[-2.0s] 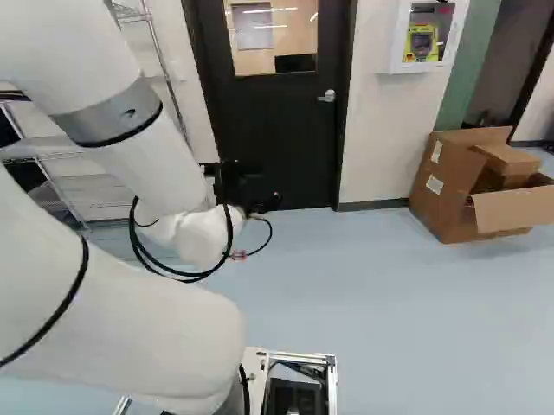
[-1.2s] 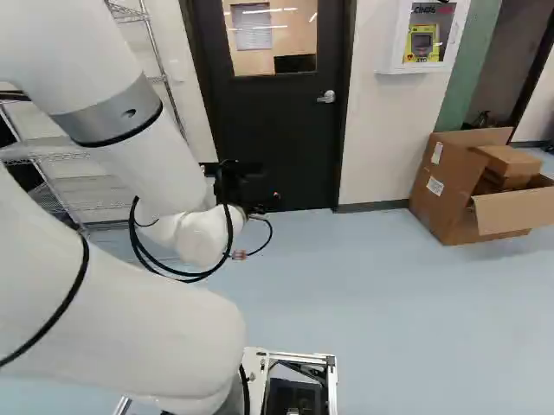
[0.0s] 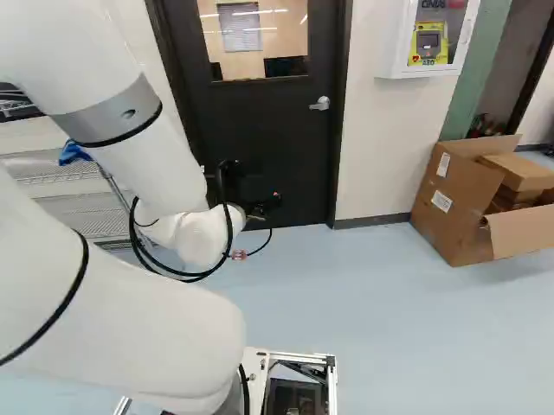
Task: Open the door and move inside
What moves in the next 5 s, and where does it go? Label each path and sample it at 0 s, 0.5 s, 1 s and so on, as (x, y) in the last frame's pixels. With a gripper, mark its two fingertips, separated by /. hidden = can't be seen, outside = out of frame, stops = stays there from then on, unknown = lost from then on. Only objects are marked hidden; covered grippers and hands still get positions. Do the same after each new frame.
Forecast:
black door with window: (259, 112) (233, 118) (211, 124) (196, 131) (182, 137) (180, 137) stops
black robot gripper: (237, 188)/(274, 188) (237, 188)/(274, 188) (237, 188)/(274, 188) (237, 188)/(274, 188) (237, 188)/(274, 188) (239, 182)/(274, 182) (241, 177)/(275, 176) (243, 172)/(276, 170) (242, 160)/(274, 157) (241, 147)/(271, 144) (240, 135)/(267, 131)

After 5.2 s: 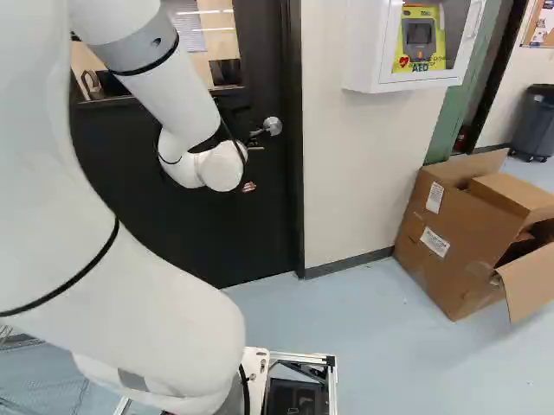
black robot gripper: (239, 130)/(266, 126) (241, 122)/(267, 118) (244, 120)/(268, 117) (247, 120)/(270, 117) (249, 123)/(271, 120) (249, 130)/(272, 126) (251, 138)/(272, 135) (252, 144)/(273, 142) (254, 149)/(274, 147) stops

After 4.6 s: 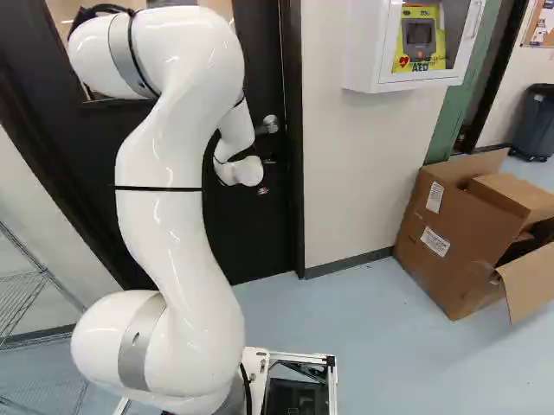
black door with window: (174, 137) (172, 136) (169, 134) (167, 133) (164, 132) stops
black robot gripper: (255, 150)/(274, 149) (255, 148)/(273, 147) (253, 147)/(270, 146) (249, 145)/(265, 145) (245, 144)/(261, 145) (242, 145)/(259, 146) (240, 146)/(257, 147) (238, 147)/(255, 148) (237, 149)/(255, 150) (238, 151)/(257, 152) (240, 154)/(260, 155)

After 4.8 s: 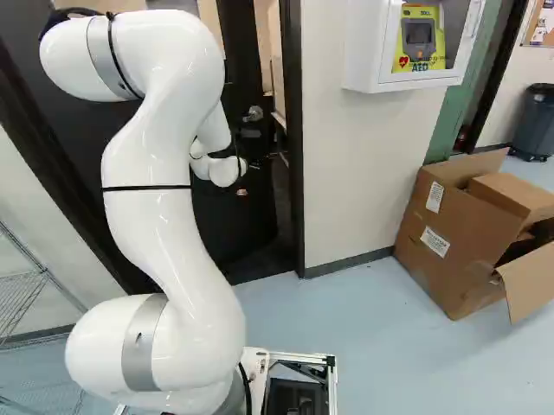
black door with window: (162, 131) (162, 131) (162, 131) (162, 131) (162, 131) (162, 131) (163, 131) (176, 130) (200, 129) (203, 131) (200, 136)
black robot gripper: (239, 153)/(259, 154) (241, 156)/(262, 157) (243, 159)/(265, 160) (246, 163)/(270, 164) (248, 168)/(275, 169) (250, 172)/(280, 174) (252, 177)/(285, 179) stops

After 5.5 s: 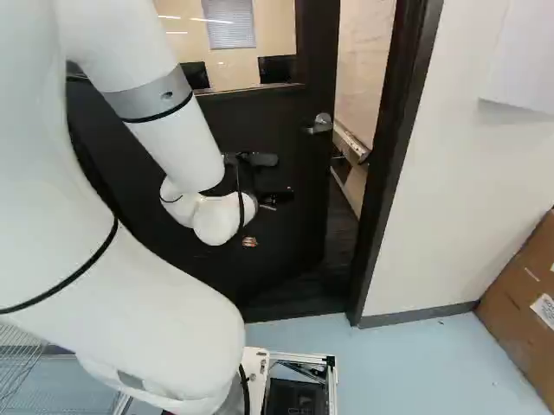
black door with window: (203, 140) (218, 146) (219, 147) (220, 147) (220, 148) (217, 146) (213, 145) (206, 143) (199, 141) (192, 139) (183, 137)
black robot gripper: (254, 180)/(287, 182) (254, 180)/(287, 182) (253, 180)/(287, 181) (253, 179)/(287, 181) (252, 179)/(286, 180) (249, 177)/(281, 179) (243, 176)/(275, 178) (236, 174)/(267, 176) (230, 172)/(260, 174) (224, 170)/(252, 173) (219, 168)/(245, 171)

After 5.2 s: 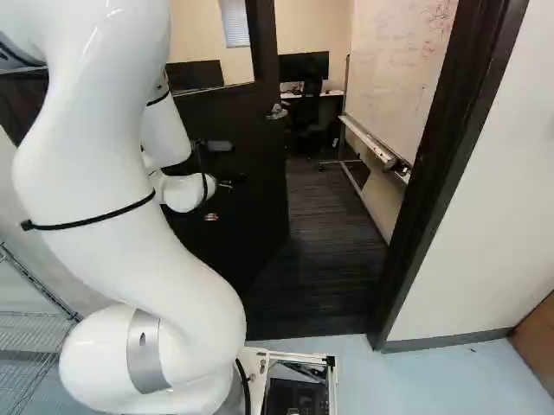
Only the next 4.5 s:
black door with window: (179, 136) (171, 134) (163, 133) (156, 132) (151, 132) stops
black robot gripper: (217, 168)/(242, 170) (212, 166)/(233, 169) (209, 164)/(229, 166) (207, 162)/(225, 164) (207, 162)/(226, 164) (207, 162)/(226, 164) (210, 162)/(229, 164) (219, 162)/(240, 164) (222, 162)/(244, 165) (226, 164)/(249, 167)

